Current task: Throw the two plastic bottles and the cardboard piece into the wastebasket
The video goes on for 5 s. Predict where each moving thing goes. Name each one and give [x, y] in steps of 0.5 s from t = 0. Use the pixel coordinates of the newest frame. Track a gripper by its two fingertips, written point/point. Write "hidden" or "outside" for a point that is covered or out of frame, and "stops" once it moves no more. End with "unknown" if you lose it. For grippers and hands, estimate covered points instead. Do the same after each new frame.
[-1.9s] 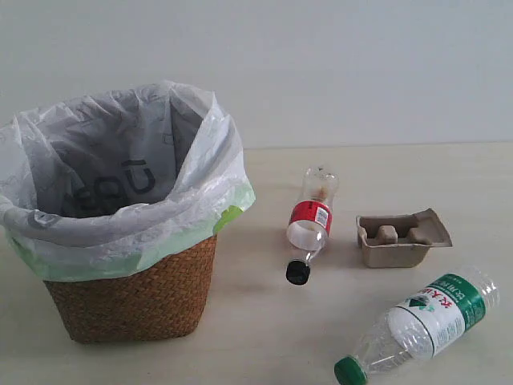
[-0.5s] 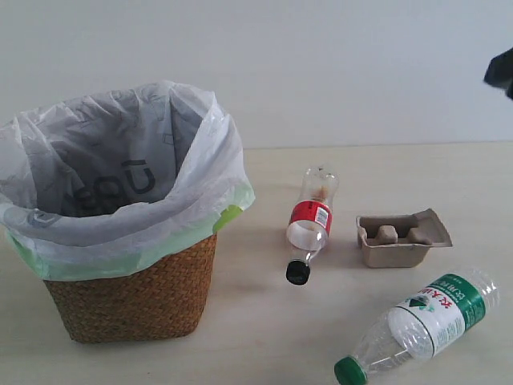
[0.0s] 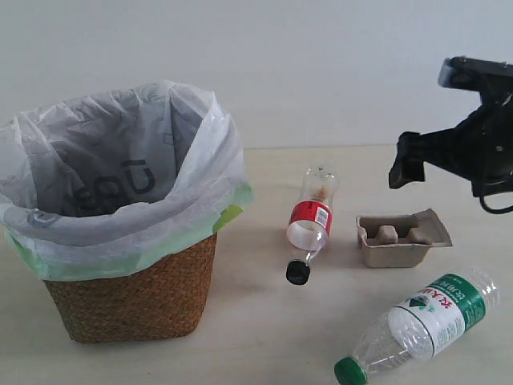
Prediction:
brown cardboard tray piece: [402, 239] [402, 239] [401, 237] [411, 158] [459, 90] [399, 99] [250, 155] [130, 201] hidden hidden hidden
robot's right gripper: [394, 181]/[473, 188] [379, 226]/[447, 225] [381, 243]/[440, 241] [391, 205]/[438, 206] [431, 44]/[490, 46] [496, 73]/outside [203, 2]/[261, 52] outside/[248, 61] [341, 146]/[437, 146] [294, 200]/[365, 211] [294, 218]/[326, 226]

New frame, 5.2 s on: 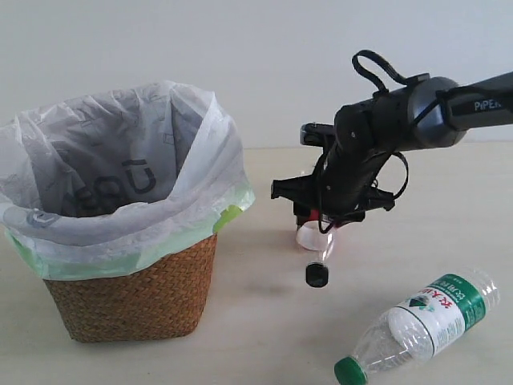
red-label cola bottle: [318, 221] [331, 152] [343, 83] [372, 31] [472, 47] [277, 74] [45, 162] [115, 159] stops
robot's right gripper: [300, 220]/[331, 223] [424, 62]/[474, 56] outside/[454, 1] [313, 13]/[359, 28] [426, 43]/[480, 35] [258, 62]/[301, 77] [62, 23]/[163, 83] [218, 117]/[308, 117] [312, 191]/[384, 167] [399, 247]/[405, 242] [427, 315]/[500, 255]

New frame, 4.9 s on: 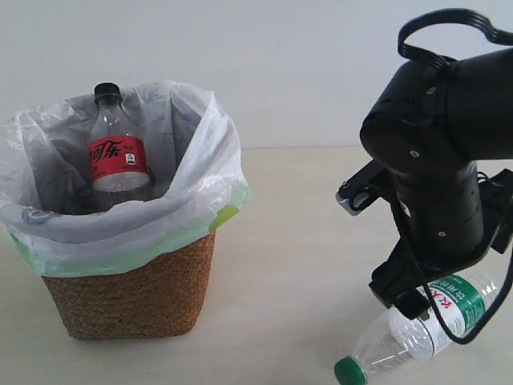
green-label water bottle: [424, 323] [422, 320] [424, 317] [445, 282] [440, 177] [373, 102] [316, 107] [437, 88] [286, 119] [318, 100] [265, 88]
robot's right gripper: [426, 311]/[492, 249] [414, 333]/[422, 265] [416, 370]/[403, 287] [426, 356]/[415, 308] [412, 157]/[448, 117] [328, 83]/[377, 65] [244, 66]/[292, 62] [416, 60]/[468, 26] [241, 83]/[290, 79] [217, 44]/[268, 41] [232, 40]/[286, 49]

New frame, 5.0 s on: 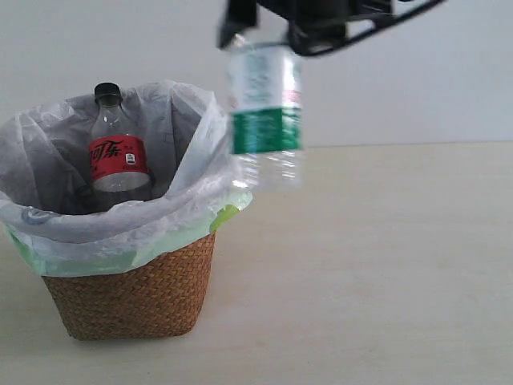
red-label cola bottle: [118, 159] hidden [127, 175] [116, 184] stops
green-label water bottle: [265, 88] [124, 114] [158, 188] [156, 198] [156, 204] stops
robot's right gripper: [232, 40]/[286, 49] outside outside/[173, 12] [169, 5]/[211, 15] outside outside outside stops

